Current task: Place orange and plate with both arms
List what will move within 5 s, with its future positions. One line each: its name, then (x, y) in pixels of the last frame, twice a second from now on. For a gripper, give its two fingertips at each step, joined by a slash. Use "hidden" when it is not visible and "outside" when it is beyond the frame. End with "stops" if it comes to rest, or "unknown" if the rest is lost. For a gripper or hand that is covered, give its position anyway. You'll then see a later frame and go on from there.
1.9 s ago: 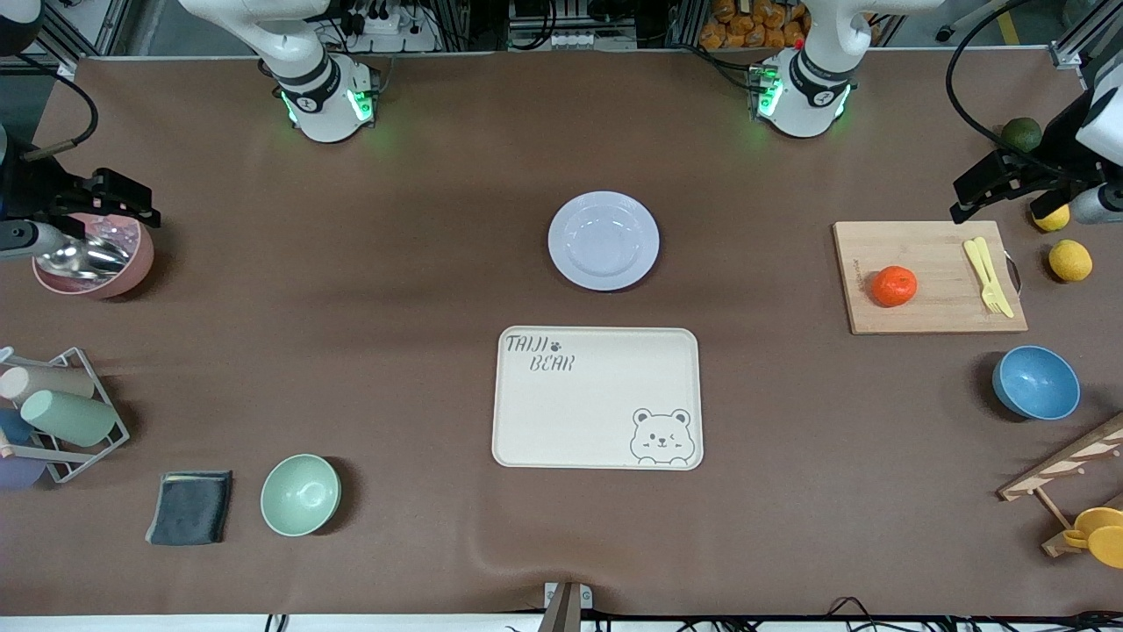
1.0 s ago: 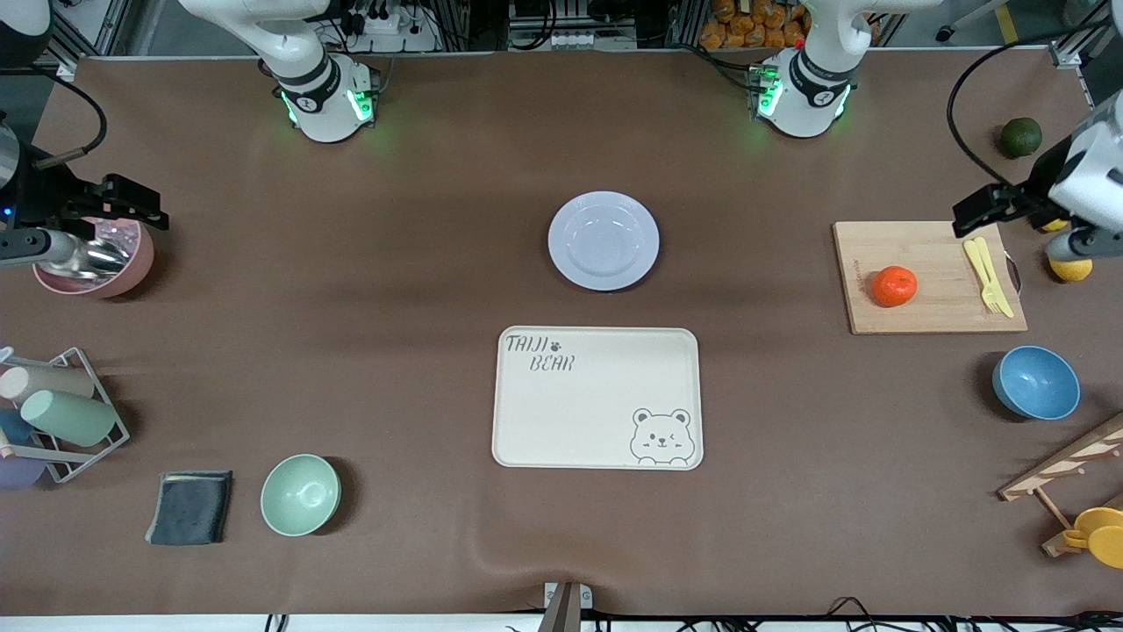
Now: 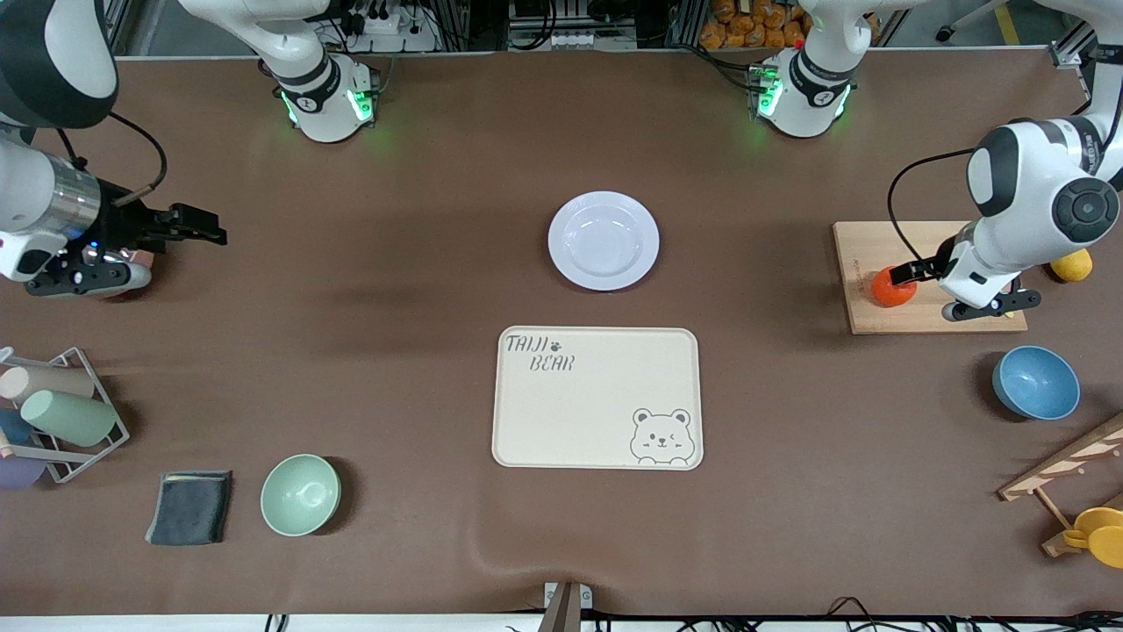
orange: (895, 286) (895, 286) (895, 286) (893, 289) (887, 296) (850, 297) (769, 285) (693, 255) (626, 233) (605, 235) (602, 246)
robot's left gripper: (898, 281)/(947, 270) (888, 289)/(934, 279) (883, 292)/(928, 282) (881, 291)/(923, 281) (879, 296)/(912, 289) (839, 304)/(873, 296) (751, 291)/(785, 278) (678, 262)/(710, 245) (610, 236)/(638, 217) (591, 238)/(617, 219) (588, 253)/(617, 232)
robot's right gripper: (166, 247)/(222, 239) (191, 255)/(241, 248) (223, 253)/(268, 247) (256, 249)/(295, 245) (280, 246)/(314, 243) (298, 246)/(329, 244) (333, 244)/(362, 243) (352, 244)/(376, 238) (367, 247)/(387, 242) (380, 251)/(398, 244) (400, 250)/(417, 242)

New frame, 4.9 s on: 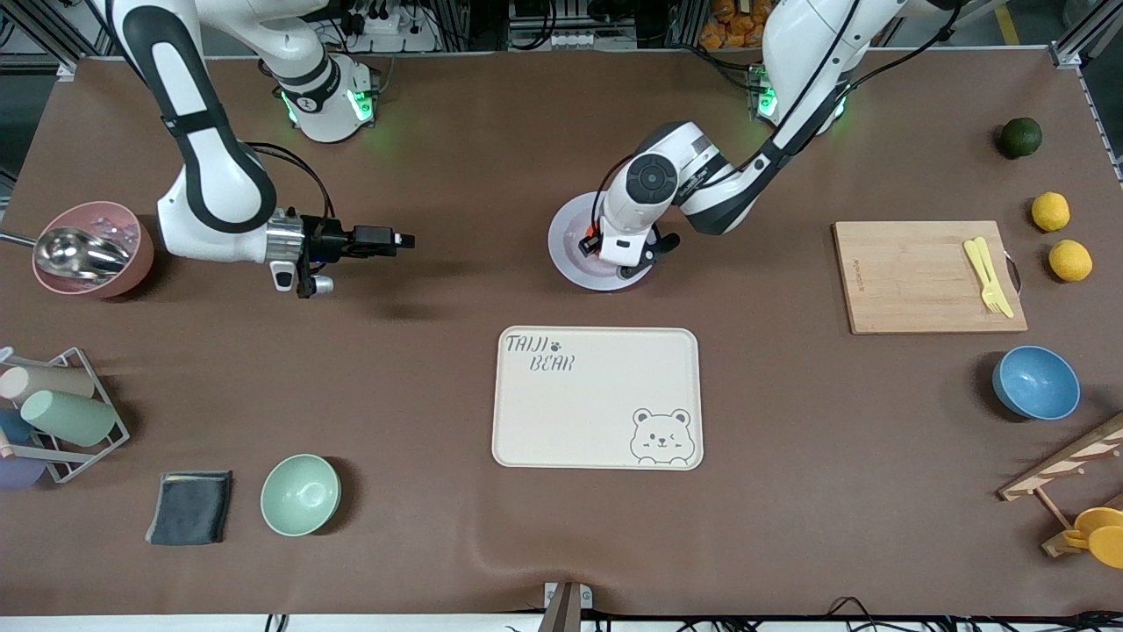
robot's left gripper: (592, 248)/(618, 230) (581, 266)/(616, 242) (637, 306)/(676, 274) (788, 358)/(837, 327) (858, 339)/(916, 312) (912, 301)/(982, 282) (956, 264)/(1032, 252) (950, 259)/(1026, 247) (953, 260)/(1029, 247) stops
robot's right gripper: (397, 250)/(414, 242) (415, 251)/(431, 241) (457, 249)/(476, 239) (501, 238)/(517, 229) (524, 235)/(539, 228) (541, 239)/(552, 233) (552, 236)/(563, 231) (557, 235)/(567, 231) (565, 231)/(570, 229) (571, 230)/(572, 230) (580, 234)/(581, 233)

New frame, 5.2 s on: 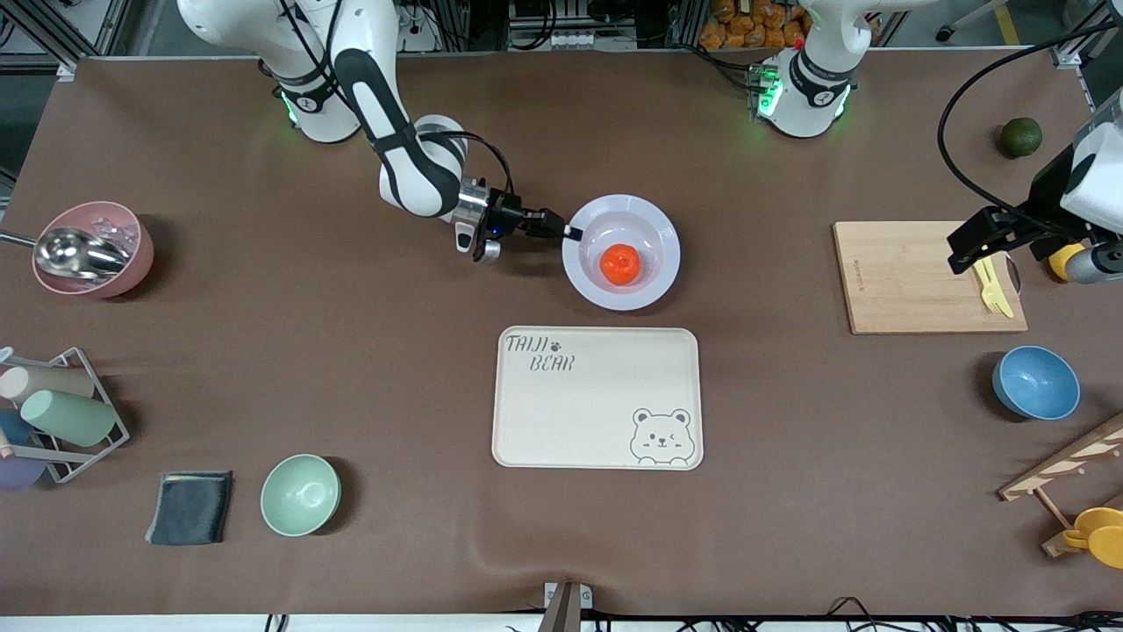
orange: (619, 263) (608, 321) (598, 367) (593, 395) stops
white plate: (621, 253) (612, 307) (601, 353) (598, 381) stops
robot's right gripper: (582, 236)/(583, 236) (572, 284)/(573, 284) (565, 327)/(566, 327) (565, 353)/(566, 353) (566, 357)/(567, 357) (560, 355)/(566, 358) (558, 352)/(566, 355) (557, 351)/(565, 355) (553, 350)/(563, 356) stops

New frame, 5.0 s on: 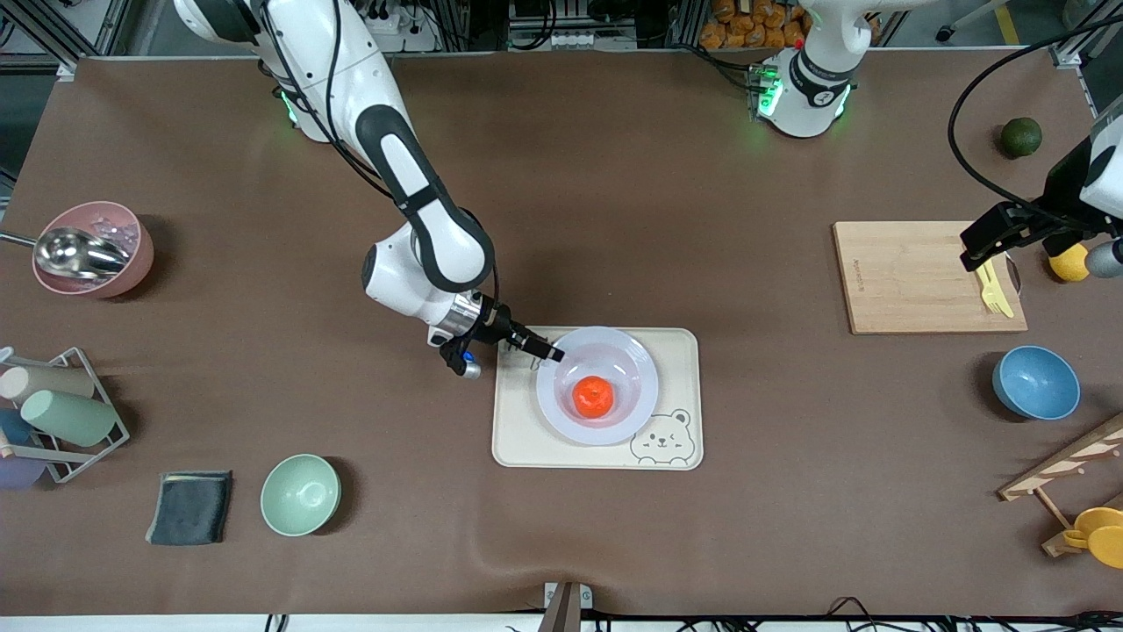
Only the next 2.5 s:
robot's right gripper: (545, 345)/(561, 357) (526, 336)/(545, 347) (470, 324)/(496, 339) (341, 308)/(369, 326) (215, 294)/(253, 303) (120, 273)/(177, 274)

